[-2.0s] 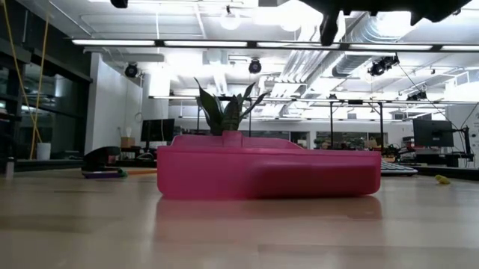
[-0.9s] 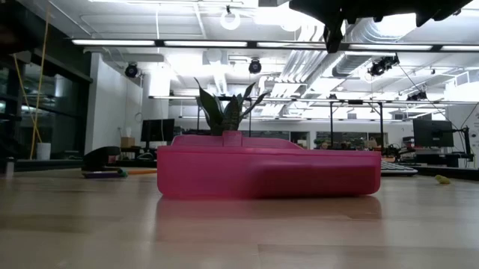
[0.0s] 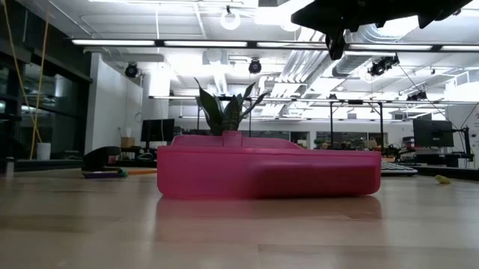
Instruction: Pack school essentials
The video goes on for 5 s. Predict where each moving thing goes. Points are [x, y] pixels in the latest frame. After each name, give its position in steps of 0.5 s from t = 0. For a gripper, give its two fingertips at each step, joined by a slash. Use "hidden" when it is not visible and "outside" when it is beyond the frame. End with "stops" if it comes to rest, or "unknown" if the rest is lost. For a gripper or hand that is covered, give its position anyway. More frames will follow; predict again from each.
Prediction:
robot's left gripper: outside outside outside outside outside outside outside outside outside outside [4, 83]/[4, 83]
robot's right gripper: [290, 20]/[290, 20] [290, 20]/[290, 20] [290, 20]/[290, 20] [290, 20]/[290, 20] [290, 22]/[290, 22] [290, 24]/[290, 24] [291, 25]/[291, 25] [291, 28]/[291, 28] [291, 29]/[291, 29] [291, 31]/[291, 31] [292, 33]/[292, 33]

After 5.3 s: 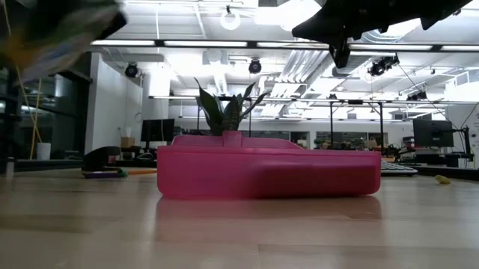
pink translucent pencil case: [269, 170] [269, 170] [269, 170] [269, 170] [268, 170] [268, 170] [268, 170] [268, 170] [266, 170] [260, 170] [258, 170]
dark green crayon box: [58, 40] [151, 58] [221, 80] [207, 112] [208, 117] [228, 140] [239, 154] [239, 154] [230, 158] [206, 167] [196, 170]
robot's left gripper: [84, 22]/[84, 22] [188, 25]/[188, 25] [223, 73]/[223, 73] [213, 95]/[213, 95] [210, 95]/[210, 96] [215, 95]/[207, 96] [221, 59]/[206, 58] outside outside outside outside
robot's right gripper: [292, 33]/[292, 33] [291, 30]/[291, 30] [291, 34]/[291, 34] [291, 34]/[291, 34] [291, 34]/[291, 34] [291, 34]/[291, 34] [292, 36]/[292, 36] [298, 67]/[298, 67] [266, 128]/[266, 128] [237, 155]/[237, 155] [281, 60]/[281, 60]

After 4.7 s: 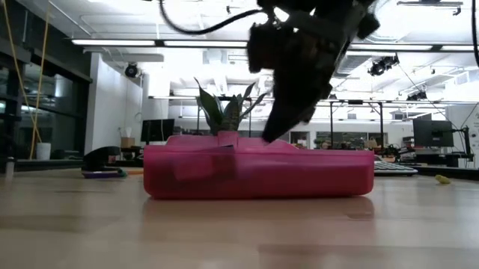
orange pencil: [143, 172] [143, 172] [143, 172] [143, 172] [143, 172] [143, 172] [143, 172] [141, 172] [136, 166] [138, 129] hidden
robot's left gripper: outside outside outside outside [180, 30]/[184, 17] [151, 125]/[161, 125] [134, 154]/[146, 157] [123, 173]/[134, 177] [133, 177]/[133, 177] [141, 133]/[141, 133] [173, 4]/[173, 4]
robot's right gripper: [265, 140]/[265, 140] [277, 1]/[277, 1] outside outside outside outside outside outside stops

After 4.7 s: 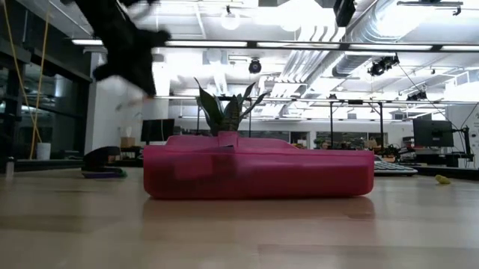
orange pencil: [145, 99] hidden [171, 1] [192, 2] [217, 2] [227, 4] [249, 14] [268, 74] [272, 103] stops
robot's left gripper: [155, 94]/[155, 94] outside outside outside outside outside outside outside outside stops
robot's right gripper: outside outside outside outside outside outside outside [254, 58]/[254, 58] [256, 101]/[256, 101] [260, 102]/[260, 102] [262, 101]/[260, 103]

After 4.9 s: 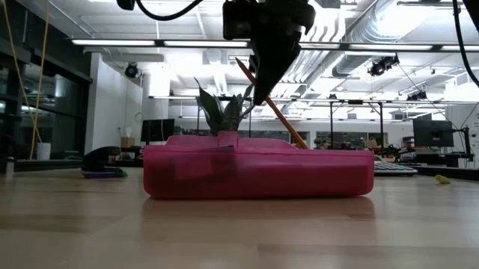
robot's right gripper: [261, 102]/[260, 103] [270, 100]/[264, 105] [311, 66]/[308, 79] outside/[302, 14] outside/[301, 7] outside/[301, 7] outside/[302, 14] outside/[302, 18] [305, 3]/[302, 20] [304, 4]/[302, 21] outside/[300, 14]

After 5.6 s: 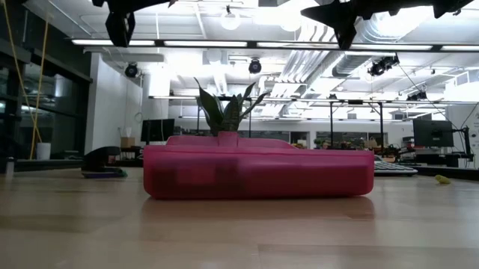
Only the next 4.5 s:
robot's left gripper: outside [197, 19]/[197, 19] [207, 109]/[207, 109] [198, 158]/[198, 158] [198, 153]/[198, 152] [200, 27]/[201, 11] outside outside outside [97, 140]/[105, 136]
robot's right gripper: outside/[300, 13] outside/[299, 6] outside outside outside stops

